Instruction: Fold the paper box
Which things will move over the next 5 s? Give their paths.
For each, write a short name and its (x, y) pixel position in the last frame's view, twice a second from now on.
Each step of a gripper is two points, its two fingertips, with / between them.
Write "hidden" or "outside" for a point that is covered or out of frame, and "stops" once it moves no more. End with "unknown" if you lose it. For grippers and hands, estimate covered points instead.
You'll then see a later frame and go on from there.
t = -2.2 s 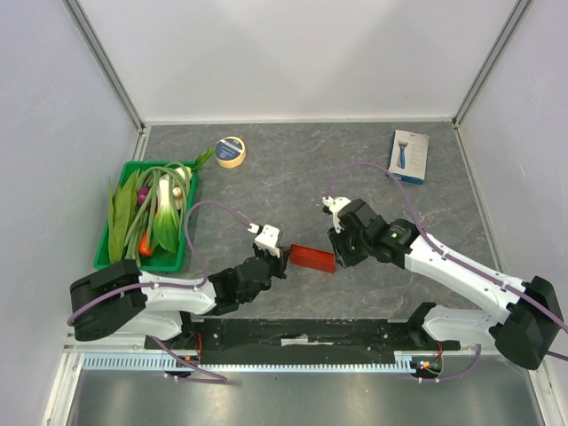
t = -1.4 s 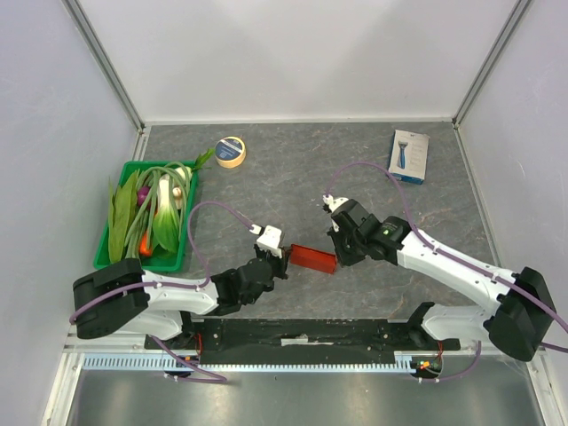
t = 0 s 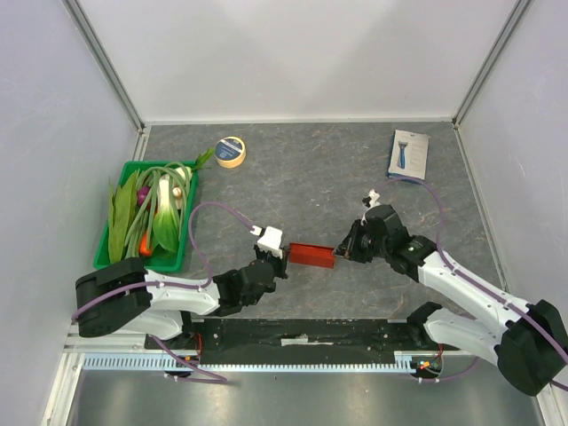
robot's right gripper: (333, 253)/(333, 253) (333, 253)/(333, 253) (338, 254)/(338, 254) (338, 249)/(345, 249) (337, 253)/(342, 253) (336, 258)/(339, 257) (336, 257)/(336, 257) (336, 257)/(336, 257) (337, 263)/(341, 262) (328, 255)/(351, 253) (313, 264)/(331, 245)

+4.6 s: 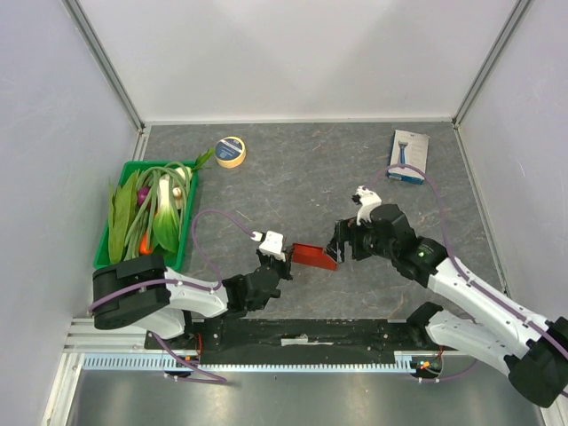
robot's right gripper: (324, 250)/(347, 243) (314, 267)/(332, 247) (317, 261)/(329, 246) (319, 253)/(322, 249) (315, 258)/(339, 242) (335, 263)/(344, 262) (337, 259)/(341, 259) (338, 257)/(338, 257) (336, 256)/(336, 256) (343, 259)/(343, 259) (343, 257)/(343, 257)

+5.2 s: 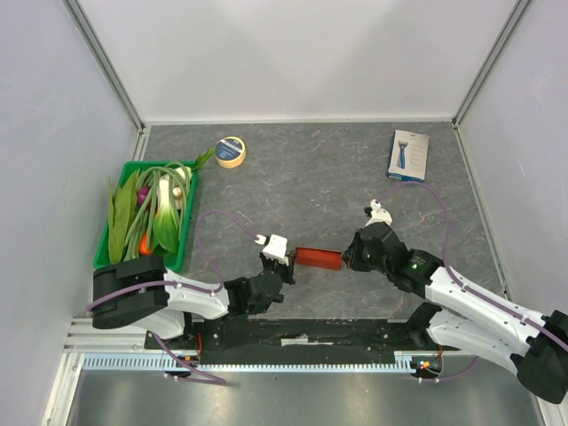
robot's right gripper: (341, 257)/(341, 257) (341, 257)/(341, 257) (346, 260)/(352, 260) (343, 258)/(357, 258) (347, 258)/(352, 258) (346, 257)/(346, 257) (347, 256)/(347, 256) (341, 249)/(358, 248) (338, 242)/(363, 247) (340, 251)/(355, 271) (339, 244)/(345, 266)

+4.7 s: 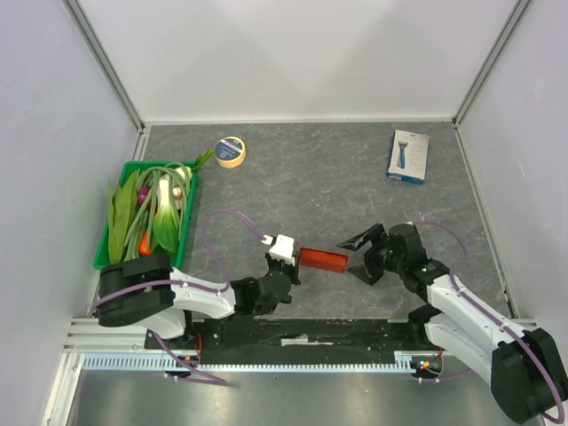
red paper box: (324, 260) (324, 258) (324, 258) (323, 257) (322, 254) stops
robot's left gripper: (300, 252)/(300, 252) (300, 252)/(300, 252) (300, 252)/(300, 252) (301, 252)/(301, 252) (290, 264)/(299, 268) (284, 269)/(299, 279) (291, 220)/(312, 224) (301, 232)/(318, 240) (284, 227)/(303, 232) (282, 259)/(298, 253) (285, 257)/(301, 251)
robot's right gripper: (338, 245)/(348, 268) (338, 243)/(344, 265) (335, 249)/(339, 265) (336, 253)/(337, 263) (336, 258)/(337, 262) (336, 262)/(342, 276) (316, 264)/(332, 263) (332, 266)/(353, 262) (341, 242)/(360, 241) (335, 255)/(343, 254) (336, 244)/(345, 243)

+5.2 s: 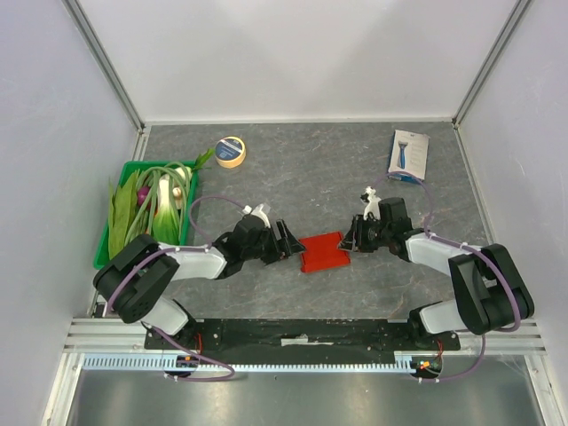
red paper box: (324, 252) (325, 249) (325, 247) (309, 248) (293, 248) (294, 248) (296, 249) hidden (308, 252) stops
robot's left gripper: (288, 255)/(304, 248) (296, 254)/(311, 248) (310, 249)/(316, 246) (296, 247)/(299, 244) (282, 252)/(284, 247) (282, 253)/(284, 247) (281, 255)/(284, 246) (262, 249)/(269, 239) (261, 243)/(270, 245) (273, 235)/(281, 240) (277, 231)/(282, 234)
robot's right gripper: (340, 246)/(345, 246) (347, 246)/(347, 247) (347, 246)/(347, 247) (315, 239)/(333, 225) (296, 273)/(308, 246) (301, 260)/(308, 243) (302, 256)/(306, 247) (309, 253)/(313, 246) (310, 258)/(312, 251) stops

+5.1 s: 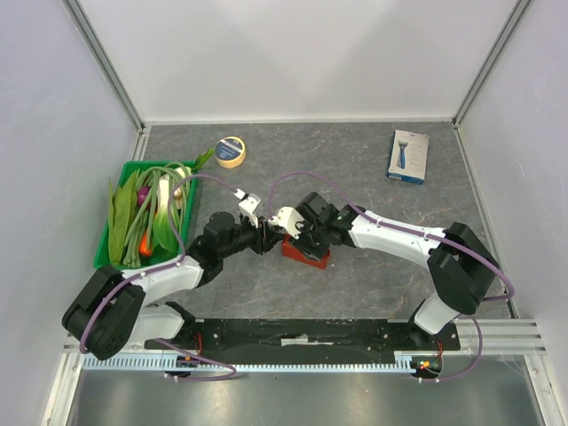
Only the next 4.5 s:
robot's left gripper: (279, 231)/(283, 234) (285, 232)/(285, 232) (286, 231)/(286, 231) (287, 231)/(287, 231) (286, 233)/(286, 233) (285, 238)/(285, 238) (285, 239)/(285, 239) (288, 243)/(288, 243) stops
robot's right gripper: (307, 257)/(309, 251) (307, 257)/(309, 251) (307, 257)/(310, 250) (308, 256)/(310, 250) (307, 257)/(310, 251) (307, 258)/(309, 252) (306, 258)/(309, 252) (305, 263)/(320, 248) (334, 253)/(340, 251) (337, 261)/(339, 261)

